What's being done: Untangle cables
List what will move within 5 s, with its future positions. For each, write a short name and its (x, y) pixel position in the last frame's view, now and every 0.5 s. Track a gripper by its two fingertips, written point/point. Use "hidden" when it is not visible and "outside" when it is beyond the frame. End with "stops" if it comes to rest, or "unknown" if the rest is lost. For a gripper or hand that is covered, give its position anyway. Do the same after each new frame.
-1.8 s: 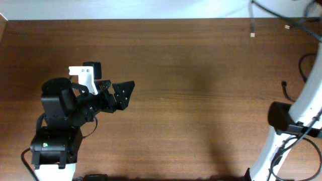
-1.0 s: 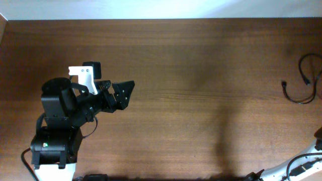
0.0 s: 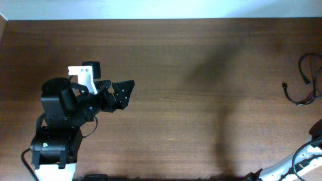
black looped cable: (308, 80) (308, 80) (308, 80) (308, 80) (308, 80) (308, 80) (309, 77) (310, 70) (309, 71) stops
black USB cable: (312, 99) (312, 99) (312, 99) (312, 99) (312, 99) (312, 99) hidden hidden (314, 114) stops
robot's left gripper: (111, 81)/(133, 82) (111, 82)/(133, 82) (106, 80)/(131, 80) (107, 79)/(131, 79) (107, 79)/(131, 78) (108, 80)/(131, 77) (108, 80)/(131, 77) (108, 81)/(131, 77) (112, 81)/(133, 78) (101, 71)/(126, 72) (100, 72)/(125, 73)
robot's right gripper: outside outside (317, 98)/outside (309, 94)/outside (305, 94)/outside (309, 90)/outside (308, 96)/(308, 96) outside outside outside outside

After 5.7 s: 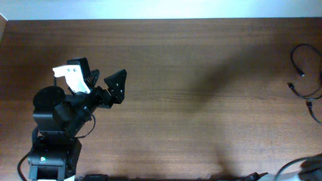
robot's left gripper: (99, 70)/(125, 71) (78, 69)/(103, 64) (75, 93)/(103, 87) (56, 121)/(87, 112) (44, 130)/(74, 112) (53, 122)/(83, 108) (78, 97)/(106, 96) (25, 96)/(63, 87) (62, 101)/(97, 100) (91, 105)/(118, 110) (86, 109)/(114, 110)
robot's right gripper: outside (280, 63)/(317, 55) (253, 118)/(289, 107) (262, 92)/(294, 92) (265, 90)/(293, 96) (276, 101)/(313, 106) (261, 121)/(293, 128) stops

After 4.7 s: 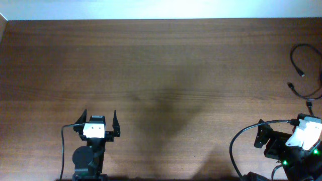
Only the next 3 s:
robot's right gripper: (261, 121)/(293, 128) (261, 121)/(293, 128) (261, 121)/(293, 128) (244, 106)/(278, 100) (236, 106)/(266, 101) (227, 111)/(254, 108) (235, 110)/(262, 109)

